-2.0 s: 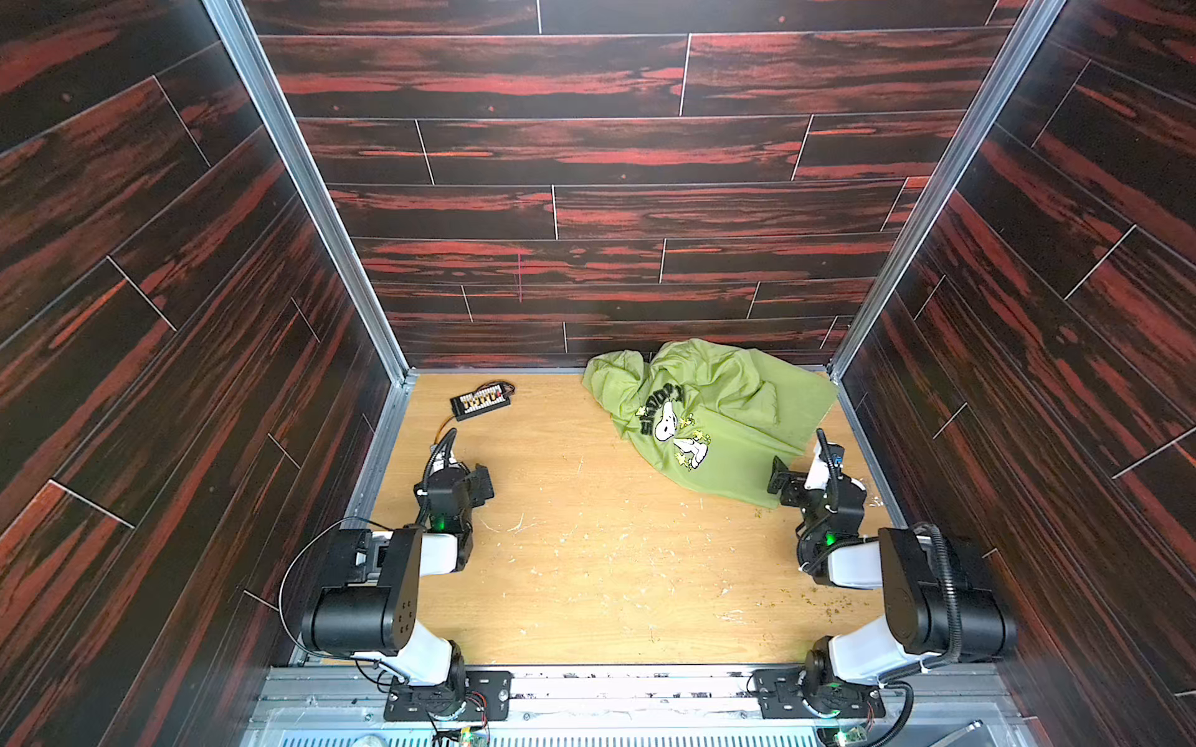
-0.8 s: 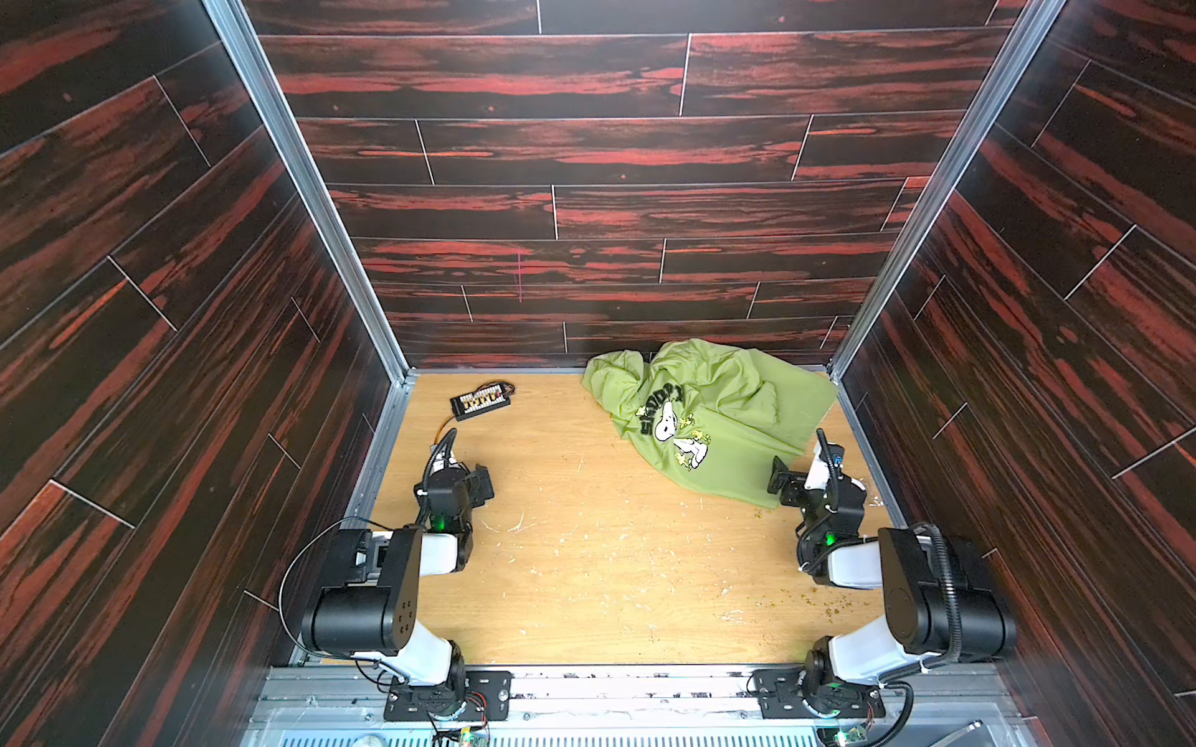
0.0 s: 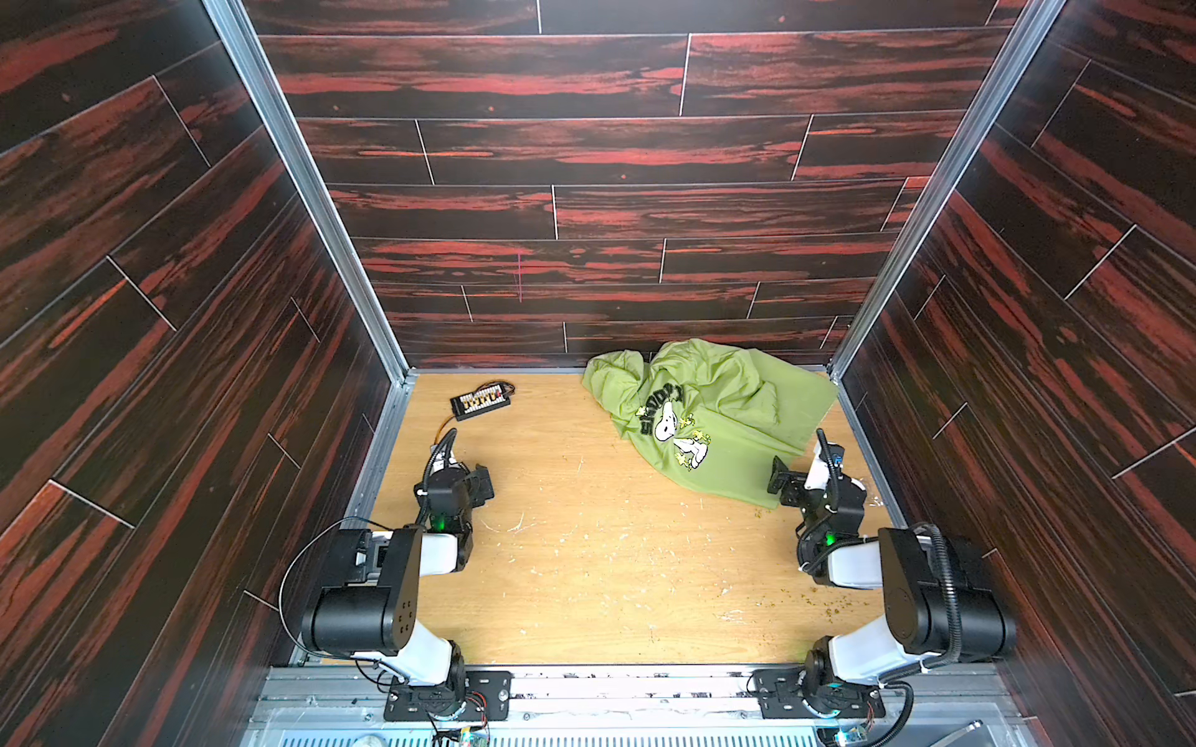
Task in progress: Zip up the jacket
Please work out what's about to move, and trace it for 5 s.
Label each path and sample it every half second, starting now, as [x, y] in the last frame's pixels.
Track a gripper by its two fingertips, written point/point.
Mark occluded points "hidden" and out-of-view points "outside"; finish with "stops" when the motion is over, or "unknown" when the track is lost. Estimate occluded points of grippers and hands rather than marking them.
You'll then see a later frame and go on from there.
green jacket: [714, 415] [714, 415] [714, 415] [714, 415] [714, 415] [714, 415] [707, 416] [671, 425] [633, 441] [632, 444] [633, 432]
robot's left gripper: [433, 479]/[477, 468] [416, 451]/[463, 435] [413, 456]/[449, 422] [498, 447]/[516, 425] [559, 422]/[581, 404] [597, 418]/[613, 399] [621, 389]/[621, 388] [610, 330]/[611, 330] [633, 346]/[634, 346] [634, 340]/[635, 340] [618, 333]/[619, 332]
robot's right gripper: [776, 458]/[820, 464] [817, 423]/[865, 441] [812, 408]/[849, 437] [740, 386]/[763, 404] [686, 401]/[713, 415] [690, 431]/[720, 445] [698, 435]/[725, 446] [697, 420]/[722, 431] [665, 381]/[686, 390] [628, 422]/[652, 427] [632, 408]/[633, 408]

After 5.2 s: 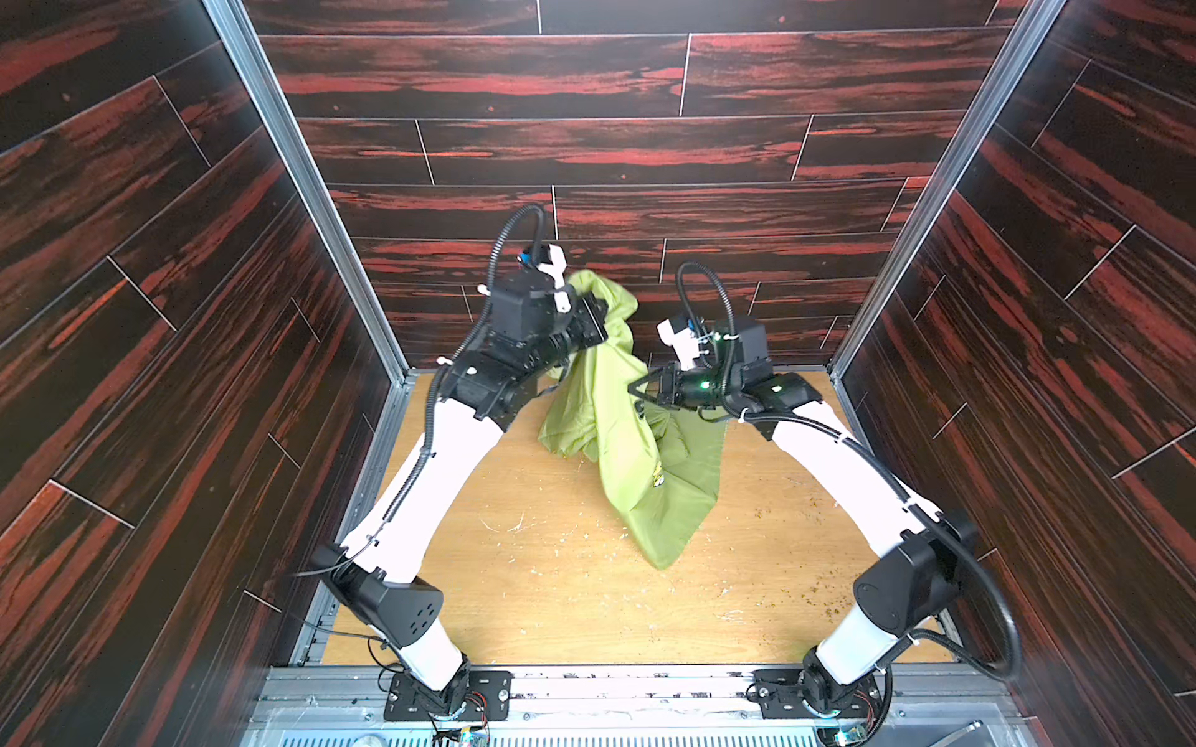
green jacket: [634, 424] [605, 379] [584, 412] [644, 459] [684, 477] [684, 478] [682, 477] [657, 469] [629, 462] [643, 465] [662, 472]
robot's left gripper: [605, 305]/[606, 304] [550, 229]/[551, 228] [573, 208]/[575, 208] [655, 334]/[671, 329] [624, 360]/[666, 346] [582, 416]/[613, 392] [621, 408]/[627, 403] [635, 345]/[636, 345] [691, 314]/[691, 313] [760, 368]/[760, 367] [756, 487]/[801, 487]
robot's right gripper: [629, 388]/[630, 388] [638, 338]/[638, 338] [643, 333]/[642, 334] [716, 414]/[716, 415] [768, 440]/[786, 460] [771, 424]/[793, 447] [738, 441]/[754, 461] [672, 428]/[678, 437] [672, 379]/[682, 402] [786, 418]/[800, 445] [794, 421]/[811, 448]

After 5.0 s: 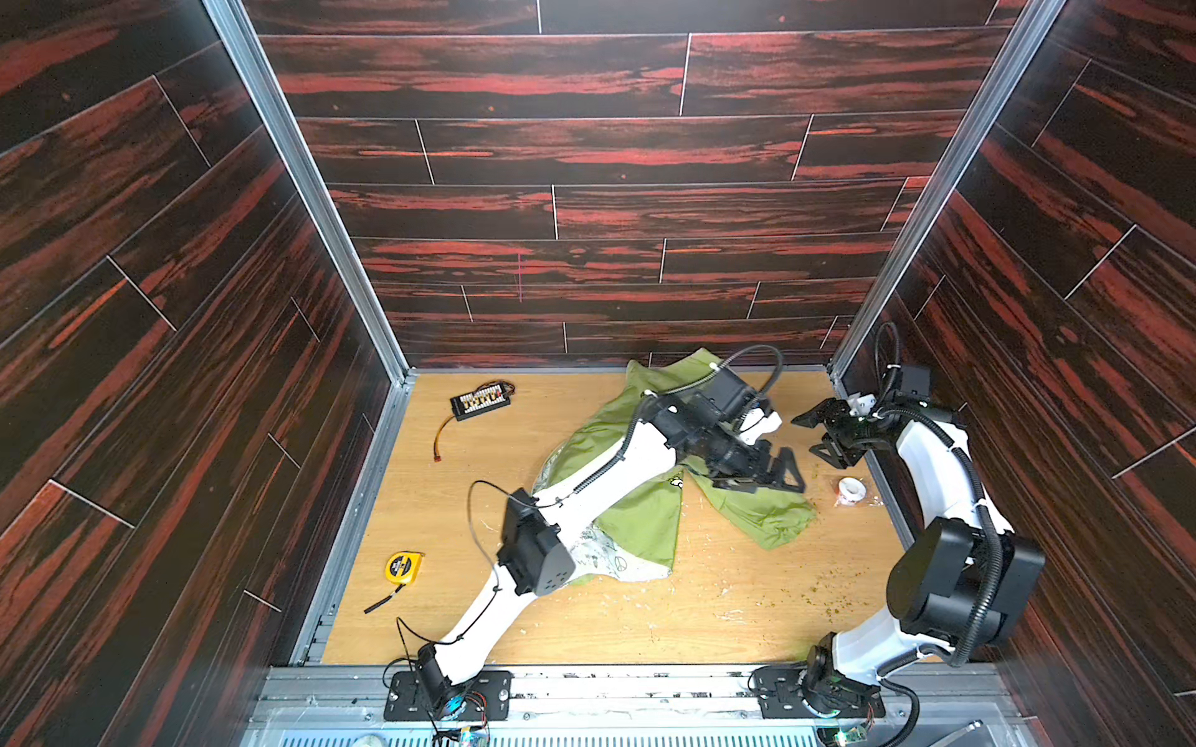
green jacket: [662, 472] [662, 472] [662, 472] [660, 472] [675, 468] [690, 464] stops
robot's left gripper: [756, 487]/[801, 487] [575, 426]/[617, 412] [540, 467]/[577, 448] [552, 468]/[565, 462] [568, 424]/[570, 423] [600, 418]/[626, 408] [561, 426]/[594, 413] [538, 455]/[570, 442] [493, 477]/[523, 454] [508, 470]/[531, 450] [527, 453]/[527, 453]
robot's right gripper: [794, 421]/[811, 448] [703, 426]/[726, 444] [661, 437]/[684, 451] [673, 440]/[674, 440] [715, 421]/[716, 422] [773, 417]/[774, 418] [778, 456]/[802, 472] [718, 397]/[741, 411] [658, 389]/[678, 403] [647, 418]/[664, 430] [651, 417]/[652, 418]

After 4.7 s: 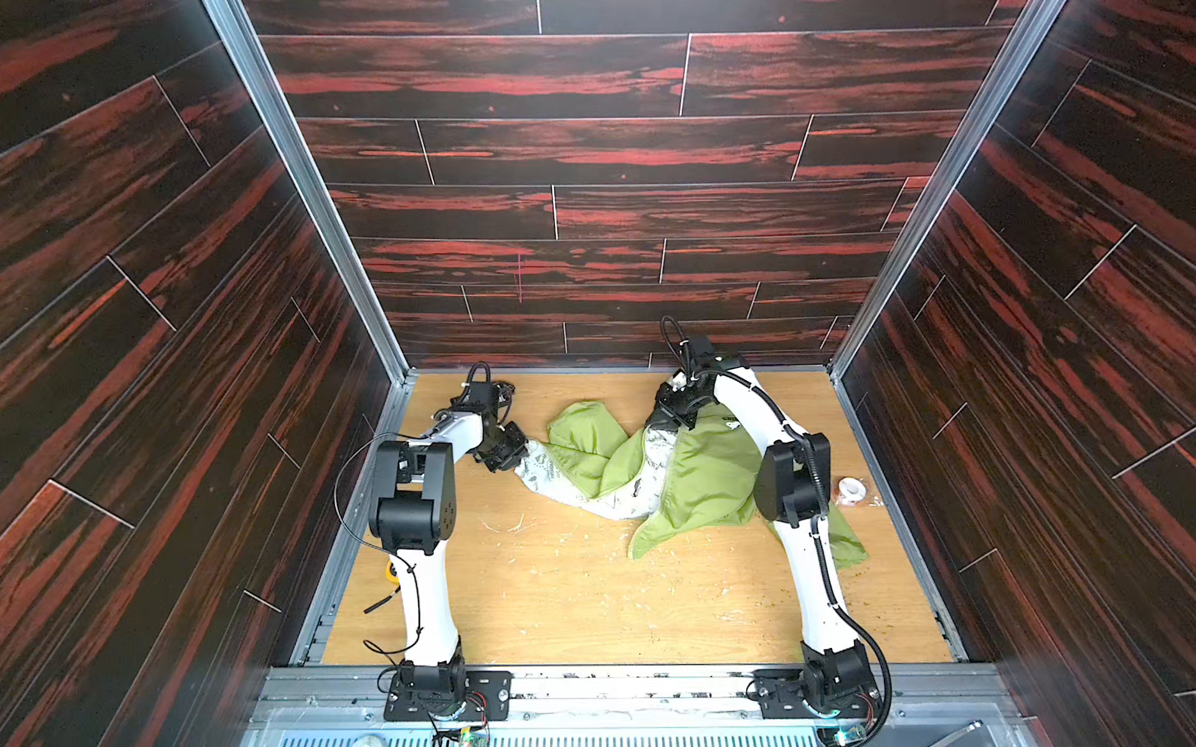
robot's left gripper: [523, 461]/[530, 454] [519, 425]/[519, 425] [574, 453]/[574, 453] [541, 511]/[582, 510] [536, 496]/[572, 487] [516, 500]/[546, 487] [528, 509]/[546, 500] [537, 508]/[537, 508] [541, 499]/[542, 499] [537, 506]/[537, 506] [531, 499]/[531, 499]
robot's right gripper: [648, 422]/[652, 425] [667, 400]/[667, 401] [709, 353]/[709, 354] [697, 360]/[702, 373] [706, 388]/[720, 406] [685, 407]/[701, 425] [666, 409]/[680, 426] [669, 398]/[670, 399] [712, 376]/[712, 377] [738, 371]/[739, 372] [717, 376]/[717, 377]

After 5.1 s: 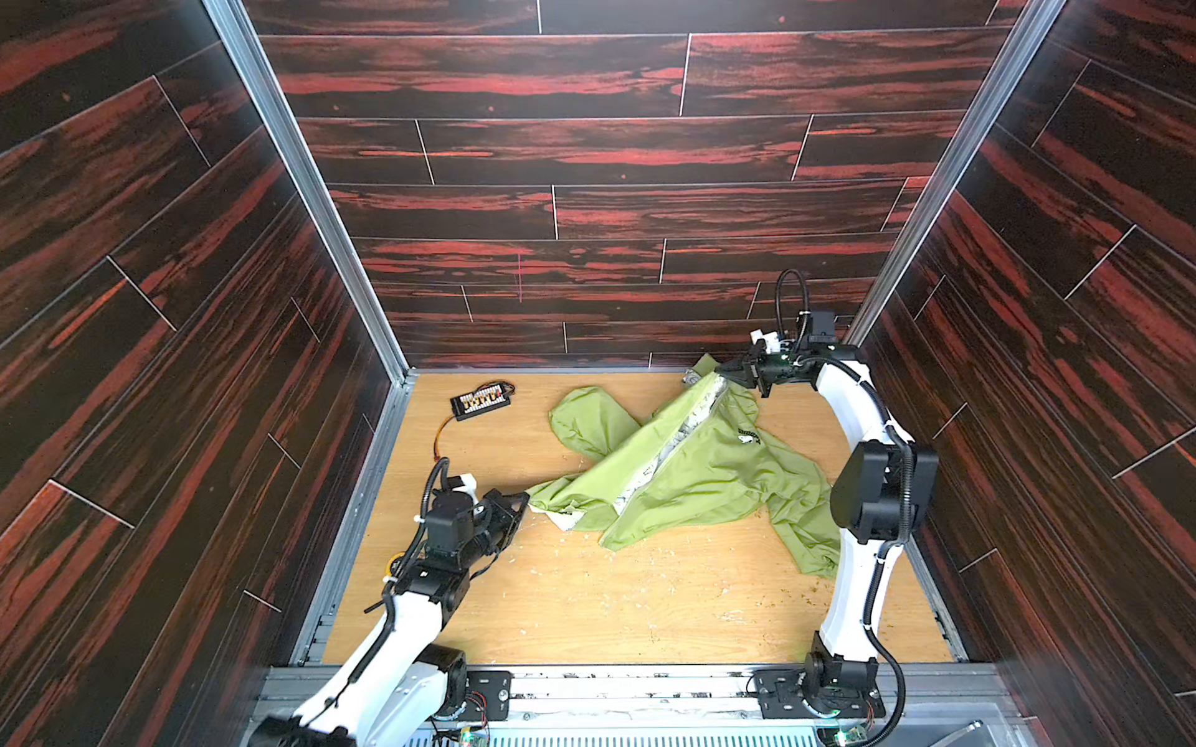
robot's left gripper: [526, 497]/[526, 496] [521, 503]/[522, 501] [531, 487]/[543, 471] [587, 487]/[613, 484] [611, 487]/[611, 487] [578, 441]/[589, 439] [552, 472]/[575, 465] [560, 508]/[578, 491] [570, 501]/[583, 484] [561, 498]/[575, 480] [557, 505]/[569, 485]
robot's right gripper: [718, 369]/[718, 370] [735, 369]/[735, 370] [686, 343]/[693, 359] [714, 393]/[732, 411] [729, 407]/[748, 424] [670, 447]/[689, 460] [654, 450]/[668, 461] [679, 422]/[691, 436] [652, 455]/[663, 470] [620, 473]/[632, 490] [610, 475]/[620, 490]

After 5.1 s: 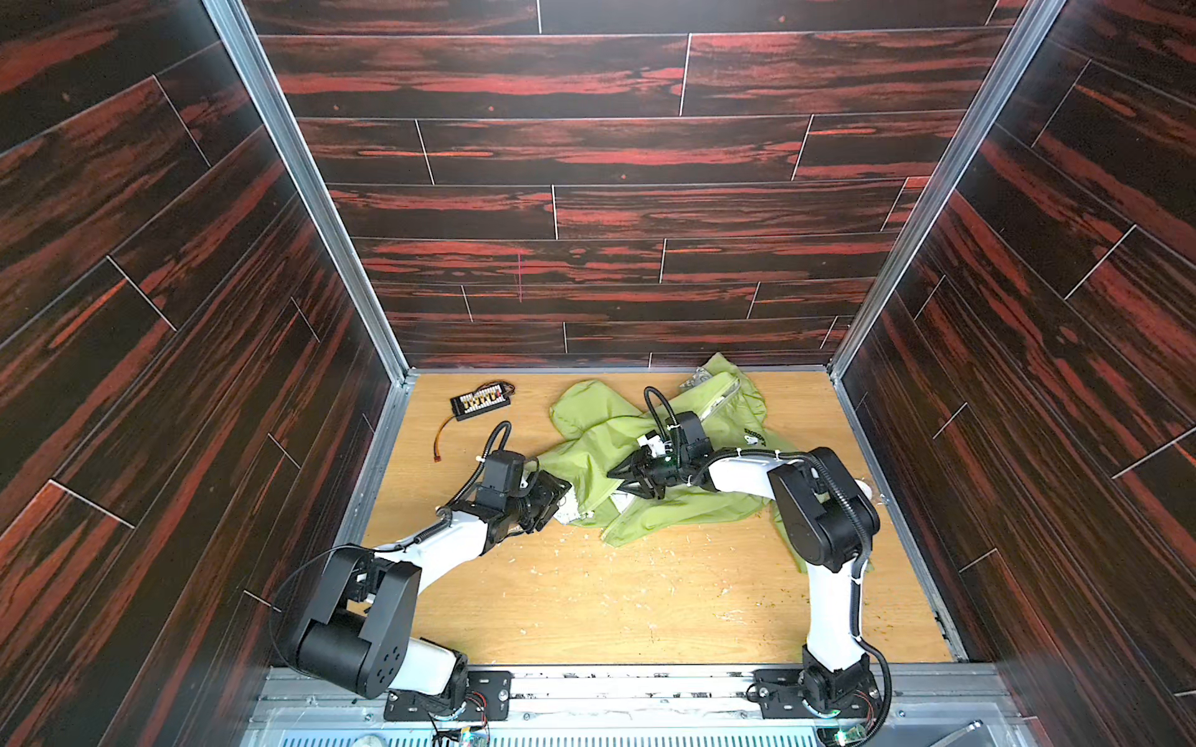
green jacket: [690, 463] [688, 463] [688, 464] [689, 465] [685, 467] [681, 469] [673, 468] stops
robot's left gripper: [557, 506]/[569, 486] [559, 507]/[570, 485] [551, 502]/[562, 480] [522, 490]/[537, 467] [553, 480]/[573, 461] [595, 471]/[621, 465] [583, 488]/[606, 482] [569, 493]/[592, 483] [573, 437]/[599, 430] [603, 411]/[630, 411] [618, 421]/[619, 421]
robot's right gripper: [608, 475]/[616, 487] [608, 478]/[608, 479] [594, 486]/[594, 487] [600, 507]/[601, 508] [655, 443]/[670, 458] [727, 417]/[741, 435] [687, 406]/[695, 416] [654, 391]/[665, 408] [689, 387]/[707, 403] [691, 483]/[712, 500] [688, 476]/[691, 478]

